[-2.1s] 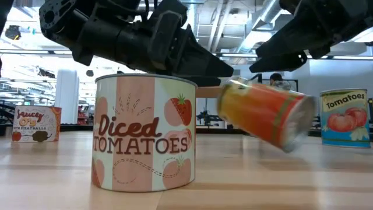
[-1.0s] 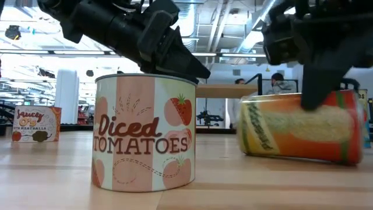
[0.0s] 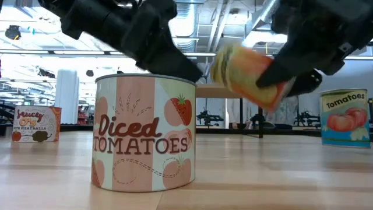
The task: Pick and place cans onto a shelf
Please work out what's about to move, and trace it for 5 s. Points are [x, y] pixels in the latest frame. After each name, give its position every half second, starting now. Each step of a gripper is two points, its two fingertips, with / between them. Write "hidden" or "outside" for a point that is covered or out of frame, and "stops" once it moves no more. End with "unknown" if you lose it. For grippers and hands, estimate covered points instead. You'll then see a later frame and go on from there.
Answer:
orange pineapple can: [252, 76] [245, 39] [243, 25] [243, 25] [244, 25] [214, 54] [212, 27] [216, 47] [220, 67] [214, 72] [213, 73]
robot's left gripper: [198, 79]/[202, 73] [221, 42]/[221, 14] [232, 2]/outside [243, 10]/outside [242, 15]/outside [214, 45]/[222, 32] [211, 22]/[220, 13] [211, 40]/[220, 34] [218, 63]/[225, 60] [215, 72]/[222, 68] [214, 72]/[222, 68]
robot's right gripper: [258, 84]/[260, 100] [248, 30]/[235, 55] [249, 33]/[235, 57] [250, 27]/[234, 53] [250, 27]/[234, 54] [238, 61]/[242, 81] [237, 57]/[242, 81] [217, 60]/[224, 82] [220, 67]/[226, 86] [223, 70]/[227, 88] [223, 69]/[227, 88]

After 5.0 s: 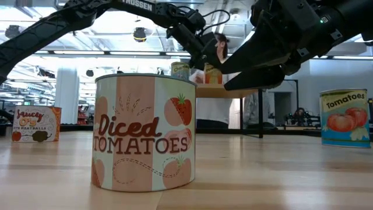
Saucy O's can: [37, 124] [37, 124] [37, 124] [37, 124] [37, 124] [37, 124] [37, 124] [37, 124] [43, 123] [54, 124] [62, 124]
robot's left gripper: [214, 72]/[222, 68] [210, 66]/[220, 62] [204, 30]/[212, 23] [197, 20]/[204, 13] [176, 34]/[182, 25] [160, 46]/[164, 35] [140, 52]/[142, 44] [97, 81]/[93, 73] [51, 108]/[39, 104] [59, 105]/[53, 102] [65, 110]/[66, 105]
robot's right gripper: [223, 69]/[227, 88] [223, 69]/[227, 88] [221, 70]/[227, 88] [220, 71]/[228, 88] [218, 71]/[227, 89] [215, 64]/[223, 86] [209, 71]/[219, 88] [209, 71]/[219, 88] [207, 73]/[218, 90] stops

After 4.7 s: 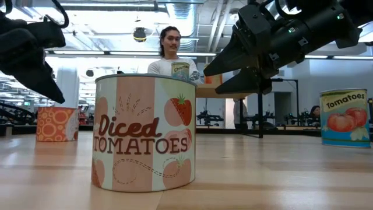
Saucy O's can: [58, 124] [65, 124] [73, 124] [74, 124] [76, 124] [77, 124] [111, 75] [147, 52] [146, 76] stops
robot's left gripper: [64, 101]/[61, 96] [67, 109]/[61, 104] [89, 92]/[77, 91] [81, 106]/[86, 95] [80, 119]/[82, 114] [82, 121]/[84, 120] [120, 72]/[113, 72] [151, 50]/[150, 51] [149, 76]/[150, 74] [148, 71]/[148, 68] [147, 77]/[148, 72]
robot's right gripper: [206, 72]/[218, 91] [206, 73]/[218, 91] [205, 72]/[217, 91] [205, 72]/[217, 91] [205, 71]/[217, 91] [205, 72]/[217, 91] [205, 73]/[217, 91] [205, 73]/[217, 91] [206, 76]/[217, 93] [208, 81]/[220, 96] [209, 81]/[220, 97]

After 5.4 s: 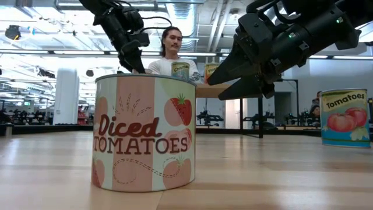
Diced Tomatoes can: [144, 132] [144, 132] [144, 132] [144, 132] [144, 132] [144, 132] [144, 132] [182, 126] [209, 128] [221, 128] [223, 128]
robot's left gripper: [142, 78]/[145, 75] [139, 52]/[140, 45] [99, 52]/[92, 32] [35, 2]/outside [128, 35]/outside [163, 77]/[129, 37] [163, 96]/[115, 66] [181, 115]/[122, 93] [203, 66]/[205, 44] [190, 82]/[179, 57] [173, 104]/[168, 95]
robot's right gripper: [209, 81]/[221, 97] [209, 82]/[220, 97] [210, 82]/[221, 97] [207, 81]/[219, 97] [218, 78]/[230, 92] [224, 74]/[235, 88] [223, 73]/[234, 88] [221, 74]/[233, 88] [220, 71]/[232, 86] [231, 48]/[236, 80] [245, 62]/[256, 94]

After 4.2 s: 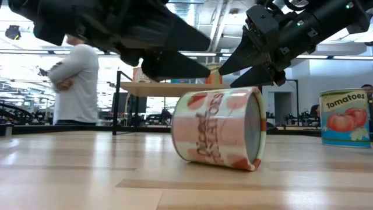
Diced Tomatoes can: [220, 128] [222, 128] [224, 128] [222, 127] [204, 127] [181, 126] [161, 125] [154, 125] [160, 126] [171, 122] [175, 102]
robot's left gripper: [209, 71]/[207, 44] [181, 78]/[175, 56] [171, 104]/[168, 98] [172, 104]/[169, 100] [170, 107]/[167, 104] [168, 109]/[168, 104] [127, 122]/[134, 101] [132, 141]/[135, 143] [140, 137]/[144, 143] [140, 135]/[144, 143] [140, 133]/[147, 140]
robot's right gripper: [221, 72]/[233, 86] [242, 30]/[246, 70] [252, 106]/[265, 130] [229, 128]/[244, 142] [229, 121]/[234, 121] [222, 104]/[224, 104] [186, 88]/[201, 115] [179, 101]/[195, 124] [164, 81]/[179, 112] [160, 120]/[179, 144] [163, 125]/[177, 133]

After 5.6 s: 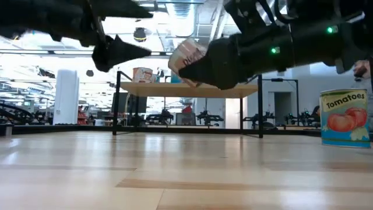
Diced Tomatoes can: [192, 62] [181, 43] [179, 39] [174, 50] [167, 45] [175, 67] [178, 75] stops
robot's left gripper: [151, 54]/[154, 21] [178, 43]/[177, 3] [183, 48]/[187, 19] [181, 53]/[186, 34] [165, 45]/[172, 38] [175, 69]/[183, 66] [178, 78]/[186, 75] [175, 70]/[185, 67] [159, 39]/[166, 33] [110, 31]/[85, 9] outside
robot's right gripper: [182, 72]/[197, 69] [170, 54]/[187, 46] [170, 50]/[187, 44] [175, 59]/[195, 56] [186, 75]/[206, 79] [186, 84]/[204, 87] [190, 91]/[208, 92] [190, 90]/[208, 93] [190, 90]/[208, 93] [191, 92]/[209, 94] [188, 93]/[208, 98]

